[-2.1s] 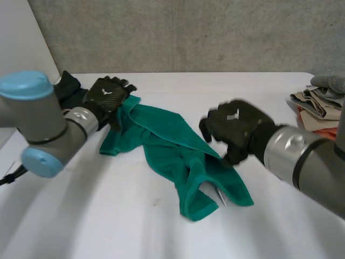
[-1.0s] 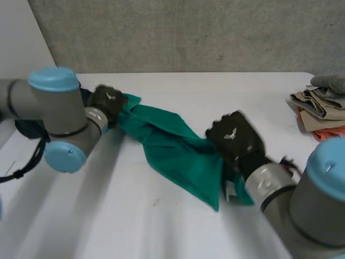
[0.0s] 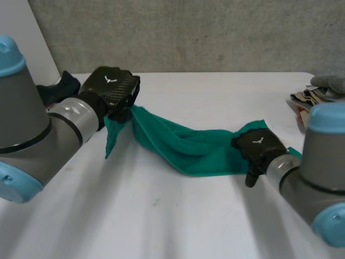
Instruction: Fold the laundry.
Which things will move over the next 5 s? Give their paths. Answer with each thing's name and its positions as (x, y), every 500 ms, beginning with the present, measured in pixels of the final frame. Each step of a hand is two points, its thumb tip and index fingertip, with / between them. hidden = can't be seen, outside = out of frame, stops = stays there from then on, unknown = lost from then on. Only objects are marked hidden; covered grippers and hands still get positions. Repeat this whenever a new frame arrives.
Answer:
green towel: (194, 145) (178, 127) (197, 105) (225, 81) (246, 73) (227, 102) (214, 112) (198, 89) (177, 40) (152, 53) (126, 83)
left black robot hand: (128, 114)/(130, 106) (126, 83)/(125, 75) (110, 61)/(108, 54) (90, 42)/(89, 35) (86, 55)/(88, 37) (139, 135)/(145, 95) (147, 137)/(148, 116) outside outside outside (77, 22)/(80, 11)
right black robot hand: (250, 185)/(233, 145) (239, 172)/(230, 155) (255, 125)/(248, 112) (277, 69)/(271, 57) (287, 35)/(281, 22) (245, 43)/(233, 25) (248, 12)/(238, 3) outside outside outside (203, 165)/(201, 120)

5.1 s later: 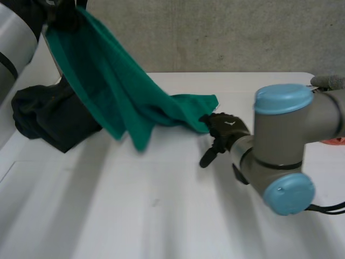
green towel: (121, 89) (120, 93) (119, 97) (124, 98) (153, 108) (172, 83) (165, 66) (176, 73) (183, 50) (173, 50) (179, 119)
left black robot hand: (77, 22)/(80, 11) outside outside outside (46, 41)/(50, 34) (79, 91)/(84, 83) (74, 90)/(78, 81) outside outside (58, 53)/(61, 42) (65, 135)/(73, 124)
right black robot hand: (203, 165)/(201, 120) (209, 167)/(204, 124) (215, 170)/(207, 129) (249, 135)/(241, 107) (295, 81)/(290, 71) (297, 80)/(290, 72) (275, 96)/(270, 84) outside outside (300, 57)/(295, 44) (307, 135)/(299, 124)

